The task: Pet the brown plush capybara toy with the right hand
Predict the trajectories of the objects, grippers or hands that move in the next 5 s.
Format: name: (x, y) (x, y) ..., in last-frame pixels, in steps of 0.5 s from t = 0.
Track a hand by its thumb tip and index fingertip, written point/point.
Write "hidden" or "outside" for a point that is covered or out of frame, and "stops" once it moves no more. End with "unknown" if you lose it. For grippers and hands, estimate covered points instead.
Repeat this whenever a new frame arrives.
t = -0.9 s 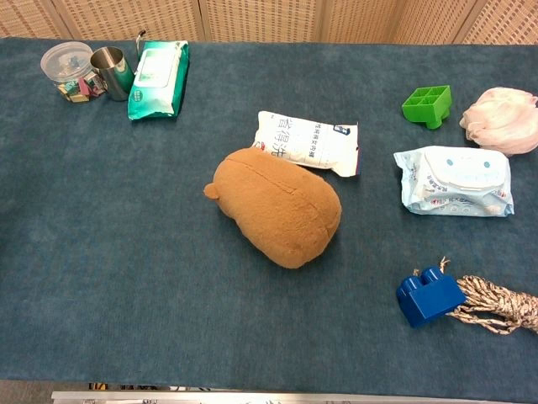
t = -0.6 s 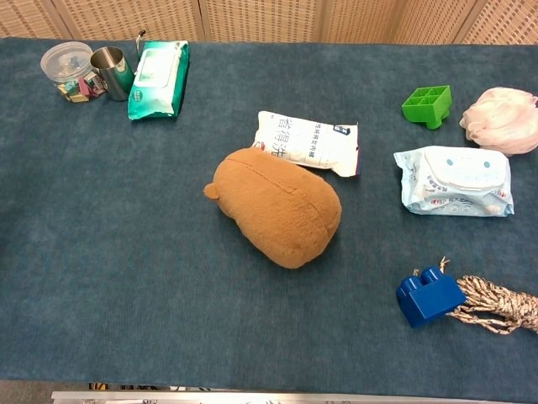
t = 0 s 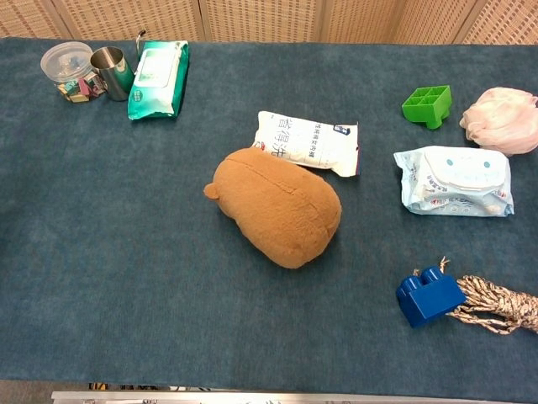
right robot hand: outside (465, 191)/(431, 85) (391, 214)/(337, 117) (358, 246)/(297, 144) (361, 277)/(288, 166) (367, 276)/(295, 168) (351, 253)/(292, 156) (327, 257)/(271, 166) (309, 258)/(255, 172) (288, 248)/(252, 156) (277, 254)/(242, 161)

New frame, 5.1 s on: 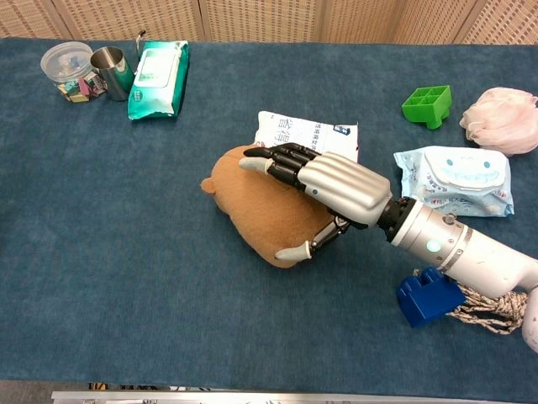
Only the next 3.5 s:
right robot hand: (276, 256)/(240, 163) (266, 259)/(229, 173) (271, 243)/(235, 152) (268, 264)/(225, 172) (258, 259)/(217, 173) (255, 235)/(221, 149) (278, 202)/(248, 105) (384, 168)/(359, 63)

